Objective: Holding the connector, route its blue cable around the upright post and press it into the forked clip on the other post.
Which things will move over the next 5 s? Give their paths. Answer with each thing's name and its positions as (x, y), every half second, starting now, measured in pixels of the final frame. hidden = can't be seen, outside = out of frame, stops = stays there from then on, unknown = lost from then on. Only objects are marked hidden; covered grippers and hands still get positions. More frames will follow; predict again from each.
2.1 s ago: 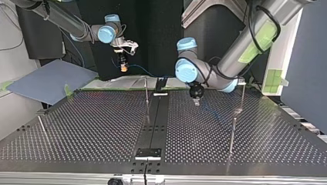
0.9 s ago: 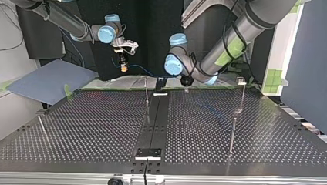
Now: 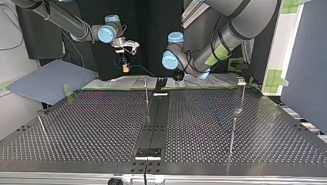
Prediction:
robot's left gripper: (179, 82) (173, 83) (169, 79) (167, 77) (167, 78) (164, 79) (165, 78) (162, 75) stops
robot's right gripper: (127, 68) (130, 69) (132, 68) (134, 68) (133, 69) (133, 69) (131, 70) (128, 71) (124, 73) (121, 76) (121, 76)

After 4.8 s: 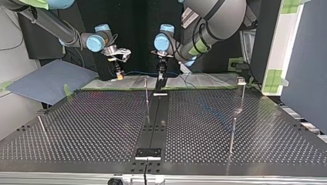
blue cable with connector: (184, 82) (184, 83) (184, 83) (185, 84) (185, 84) (186, 85) (187, 86) (188, 86) stops
robot's left gripper: (160, 77) (160, 77) (156, 78) (155, 77) (154, 78) (153, 80) (155, 79) (154, 82) (152, 88) (154, 87) (157, 84)
robot's right gripper: (121, 76) (120, 76) (119, 77) (116, 77) (117, 78) (117, 79) (117, 79) (116, 80) (113, 84) stops

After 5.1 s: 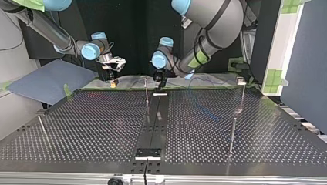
robot's left gripper: (157, 84) (155, 79) (155, 72) (151, 72) (150, 71) (150, 71) (151, 68) (154, 67) (158, 66) (165, 60) (172, 52)

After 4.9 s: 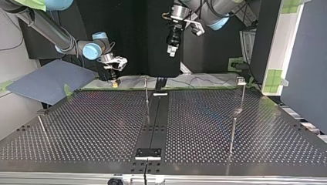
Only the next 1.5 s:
robot's left gripper: (171, 53) (176, 48) (182, 39) (183, 38)
robot's right gripper: (116, 83) (117, 83) (118, 83) (111, 86)

